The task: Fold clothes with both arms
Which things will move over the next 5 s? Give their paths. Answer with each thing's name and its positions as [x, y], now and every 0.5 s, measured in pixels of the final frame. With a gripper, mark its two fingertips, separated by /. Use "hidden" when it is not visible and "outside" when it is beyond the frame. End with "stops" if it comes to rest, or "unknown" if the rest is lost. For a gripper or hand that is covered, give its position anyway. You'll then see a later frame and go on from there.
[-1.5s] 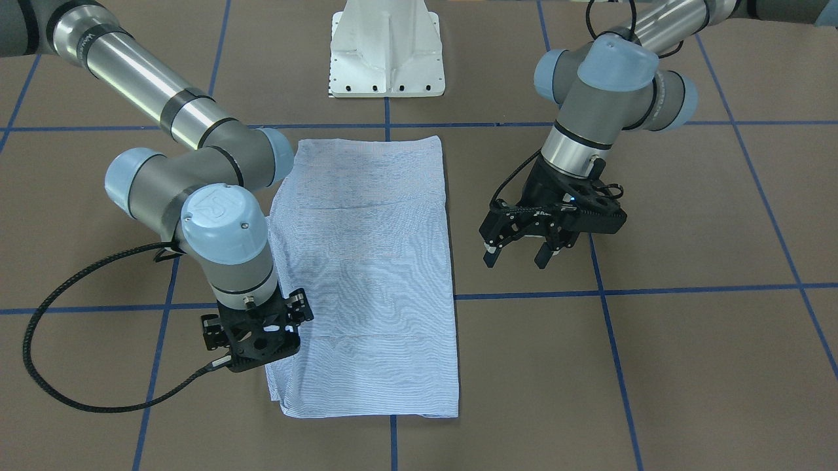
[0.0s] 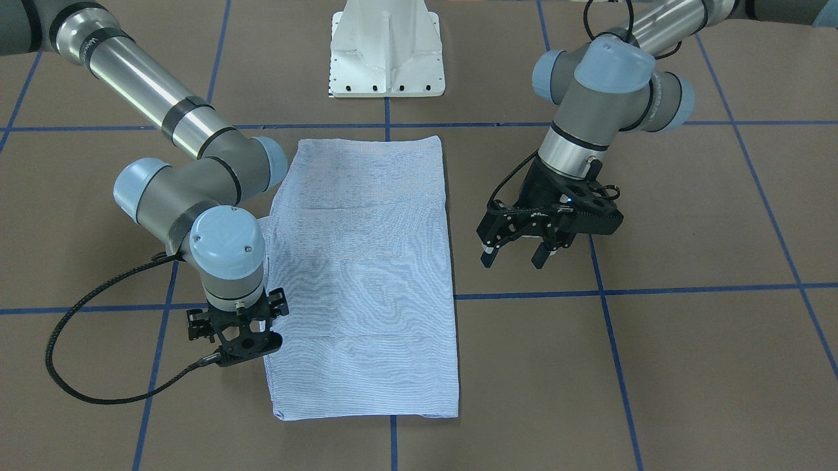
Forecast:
robot's left gripper: [533, 267]/[486, 265] [528, 261]/[482, 259] [484, 205]/[443, 204] [455, 138]/[420, 138] [450, 138]/[417, 142] [444, 144]/[414, 148] [432, 148]/[418, 150] [423, 148]/[423, 148] [425, 150]/[424, 150] stops
robot's right gripper: [268, 323]/[216, 337] [248, 313]/[194, 328] [249, 254]/[195, 268] [248, 181]/[197, 192] [246, 153]/[197, 164] [245, 150]/[196, 161] [245, 151]/[195, 162] [262, 149]/[214, 155] [303, 148]/[260, 145] [324, 145]/[285, 136] [326, 148]/[289, 135]

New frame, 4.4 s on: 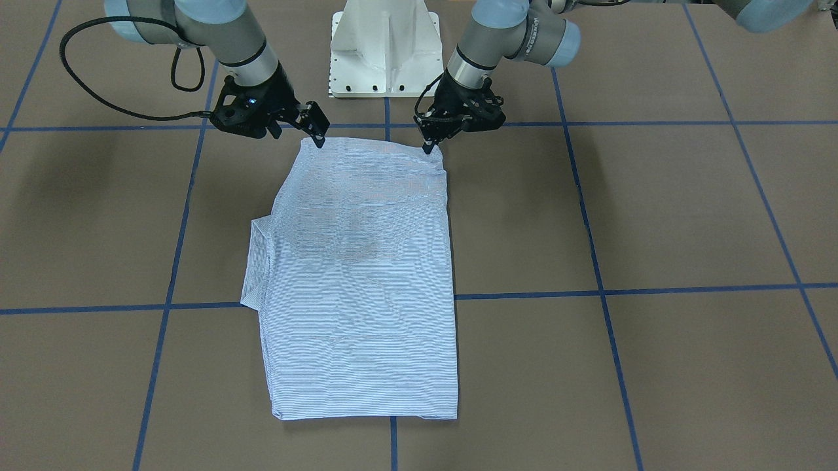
robot's right gripper: [320, 145]/[281, 137] [326, 148]/[288, 136] [327, 149]/[293, 132] [340, 158]/[308, 140] [337, 164]/[305, 146] [334, 163]/[302, 144] [331, 162]/[299, 143] [331, 161]/[302, 142] [329, 159]/[310, 147] [319, 154]/[317, 153] [319, 145]/[317, 144]

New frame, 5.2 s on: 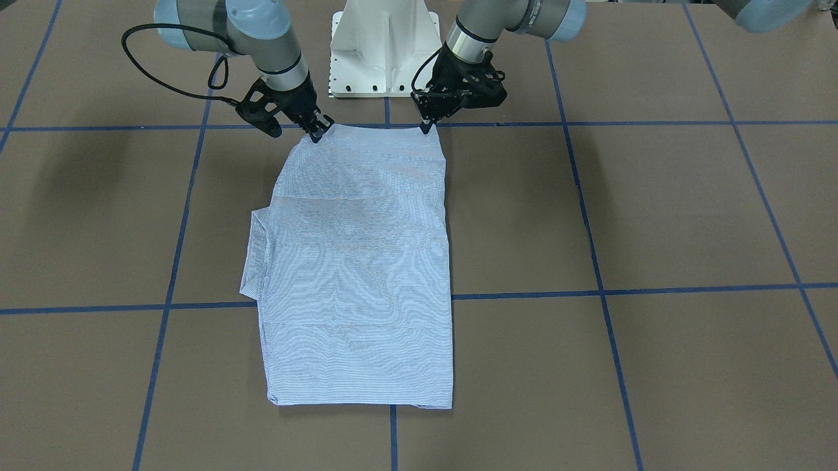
light blue striped shirt: [356, 268] [362, 217] [368, 166] [373, 146] [378, 136] [383, 126] [387, 138] [390, 151] [392, 159] stops
robot's left gripper: [425, 131]/[424, 131] [433, 89]/[433, 89] [436, 39]/[435, 39] outside outside [444, 21]/[443, 21] [445, 52]/[445, 52] [449, 101]/[449, 101] [455, 129]/[454, 129] [458, 151]/[457, 151] [461, 169]/[461, 169]
robot's right gripper: [317, 139]/[315, 138] [317, 97]/[315, 96] [324, 48]/[321, 47] [310, 7]/[307, 7] [309, 17]/[307, 16] [321, 60]/[319, 59] [317, 98]/[315, 97] [329, 124]/[326, 123] [331, 152]/[329, 151] [333, 177]/[330, 176] [338, 183]/[335, 182]

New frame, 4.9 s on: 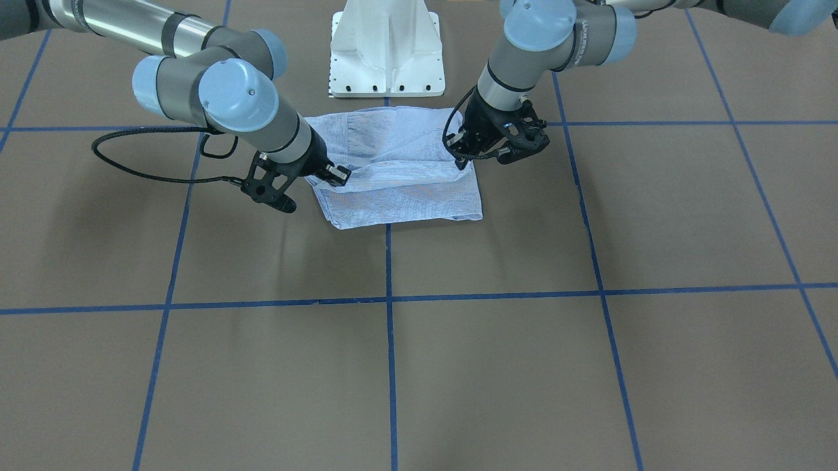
light blue striped shirt: [392, 164] [392, 166] [392, 169] [392, 171] [391, 175] stops
robot's left gripper: [460, 167]/[460, 167] [464, 173]/[463, 173] [467, 178]/[466, 178] [467, 179]/[466, 180] [493, 175]/[459, 187] [521, 170]/[481, 184] [531, 170]/[490, 184] [532, 170]/[492, 185] [538, 173]/[497, 187] [587, 189]/[543, 201] [727, 206]/[672, 208]
robot's right gripper: [337, 182]/[334, 181] [344, 194]/[342, 192] [345, 204]/[343, 202] [349, 206]/[345, 205] [368, 213]/[332, 198] [388, 190]/[347, 179] [384, 202]/[343, 197] [384, 243]/[339, 240] [374, 269]/[327, 267] [313, 298]/[260, 299] [190, 307]/[128, 314]

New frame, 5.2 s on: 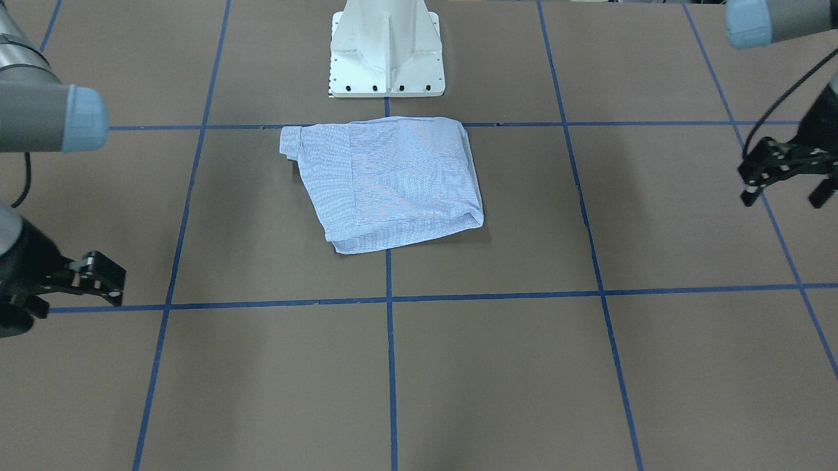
robot's left gripper: [806, 206]/[743, 204] outside outside outside outside outside outside stops
robot's right gripper: [124, 301]/[56, 313] outside outside outside outside outside outside outside outside outside outside

